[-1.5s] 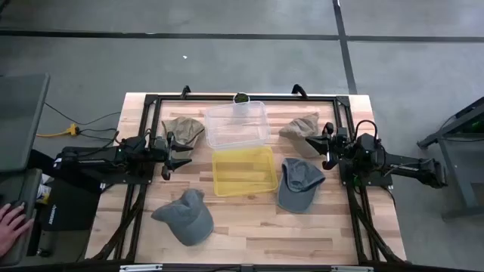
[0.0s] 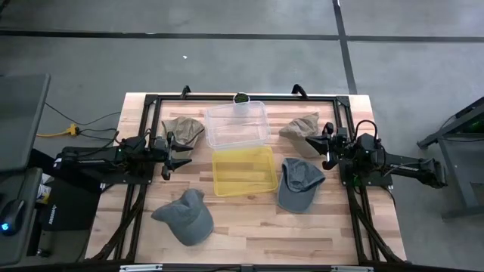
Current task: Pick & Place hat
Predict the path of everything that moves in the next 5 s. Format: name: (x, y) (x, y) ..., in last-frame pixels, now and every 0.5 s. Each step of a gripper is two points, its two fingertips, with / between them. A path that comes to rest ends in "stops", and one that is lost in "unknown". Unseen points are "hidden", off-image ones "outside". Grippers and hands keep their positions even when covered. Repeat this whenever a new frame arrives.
robot's left gripper: (194, 152)/(193, 162) (194, 152)/(193, 162) (194, 152)/(193, 162) (194, 152)/(193, 162) (194, 152)/(193, 162) (186, 137)/(185, 145) (179, 145)/(179, 153) (176, 164)/(178, 171) (173, 181)/(176, 190) (170, 197)/(173, 208) (169, 199)/(176, 218)

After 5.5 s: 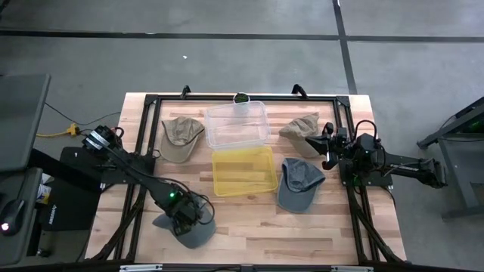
blue-gray cap: (188, 222) (186, 220) (185, 214) (188, 201) (197, 186) (205, 170) (213, 155) (218, 142) (221, 133) (230, 127) (238, 122)
robot's left gripper: (175, 212)/(179, 221) (176, 217)/(176, 217) (176, 213)/(176, 213) (177, 204)/(177, 204) (192, 186)/(192, 186) (201, 168)/(201, 168) (210, 159)/(210, 159) (209, 142)/(209, 142) (213, 134)/(213, 134) (225, 121)/(225, 121) (234, 113)/(234, 113)

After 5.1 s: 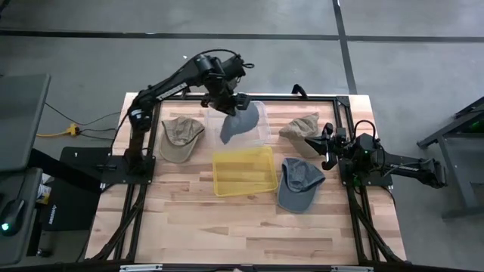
blue-gray cap: (240, 121) (240, 123) (241, 128) (240, 129) (238, 130) stops
robot's left gripper: (234, 115)/(234, 115) (234, 118)/(234, 118) (237, 125)/(237, 125) (237, 125)/(237, 125) (235, 124)/(238, 125) (230, 120)/(240, 123) (231, 119)/(237, 120) (234, 121)/(234, 121) (242, 117)/(242, 117) (238, 122)/(238, 122) (236, 127)/(236, 127)

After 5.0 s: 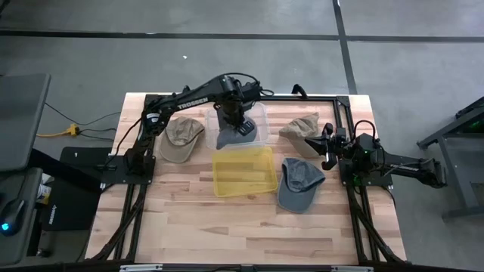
robot's left gripper: (236, 127)/(236, 127) (237, 131)/(237, 131) (240, 122)/(240, 122) (235, 120)/(235, 120) (229, 112)/(237, 115) (228, 110)/(239, 116) (232, 114)/(240, 118) (235, 116)/(236, 116) (233, 113)/(233, 113) (235, 119)/(235, 119) (234, 115)/(234, 115)

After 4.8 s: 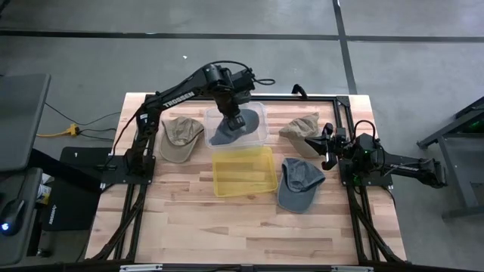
blue-gray cap: (235, 127) (235, 128) (235, 130) (235, 136) (236, 140) stops
robot's left gripper: (233, 116)/(233, 116) (232, 108)/(232, 108) (232, 122)/(232, 122) (235, 140)/(235, 140) (236, 143)/(236, 143) (234, 138)/(236, 147) (238, 135)/(241, 145) (258, 145)/(261, 155) (250, 133)/(252, 142) (240, 121)/(242, 128) (238, 131)/(240, 138)

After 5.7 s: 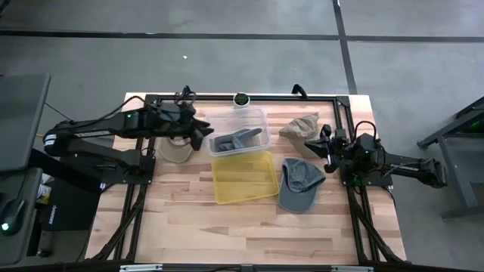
robot's left gripper: (210, 126)/(213, 130) (204, 126)/(207, 131) (202, 133)/(205, 139) (203, 138)/(204, 144) (203, 140)/(204, 146) (199, 143)/(200, 149) (196, 144)/(198, 150) stops
robot's right gripper: (305, 144)/(305, 144) (314, 141)/(314, 141) (318, 151)/(319, 151) (321, 171)/(328, 171) (315, 170)/(326, 172) (310, 173)/(322, 176) (314, 187)/(326, 190) (311, 191)/(322, 194) (306, 187)/(317, 190) (301, 185)/(312, 188) (298, 179)/(309, 183)

